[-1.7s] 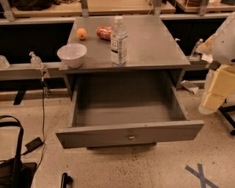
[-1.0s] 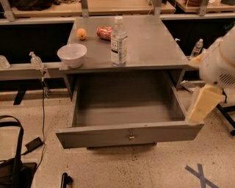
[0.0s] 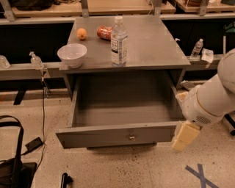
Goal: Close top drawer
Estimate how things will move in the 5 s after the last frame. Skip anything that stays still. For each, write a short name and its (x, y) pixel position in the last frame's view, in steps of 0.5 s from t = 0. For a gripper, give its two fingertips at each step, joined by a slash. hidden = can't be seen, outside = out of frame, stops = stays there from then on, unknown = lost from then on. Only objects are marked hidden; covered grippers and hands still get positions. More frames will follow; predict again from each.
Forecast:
grey top drawer: (129, 108) (129, 108) (129, 108) (129, 108) (129, 108) (128, 106) (127, 103) (127, 102) (127, 102) (127, 99) (126, 97)
robot gripper with yellow fingers: (177, 149)/(176, 96) (169, 149)/(170, 100) (164, 145)/(167, 99) (160, 140)/(165, 96) (156, 134)/(163, 93) (156, 130)/(163, 90) (155, 125)/(162, 86) (154, 123)/(161, 85) (154, 123)/(161, 85) (153, 120)/(158, 88) (152, 117)/(155, 91)

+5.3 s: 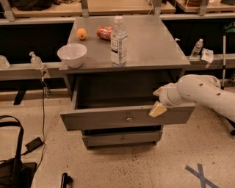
grey top drawer: (126, 95) (125, 91) (125, 89) (125, 89) (125, 89) (125, 89) (125, 89) (125, 89) (125, 88) (125, 86) (124, 85)
robot gripper with yellow fingers: (151, 115)/(153, 93) (150, 106)/(152, 89) (146, 105)/(151, 84) (146, 108)/(151, 83) (145, 111)/(149, 94) (145, 116)/(146, 110) (145, 118)/(145, 116) (143, 117)/(143, 115) (142, 113)/(142, 112) (142, 111)/(142, 109) (142, 109)/(142, 107)

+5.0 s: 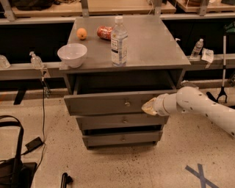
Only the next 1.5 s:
grey top drawer: (124, 85) (124, 83) (124, 80) (124, 79)
robot gripper with yellow fingers: (142, 109)/(142, 107) (141, 106)/(141, 104) (140, 100)/(140, 98) (140, 100)/(140, 98)

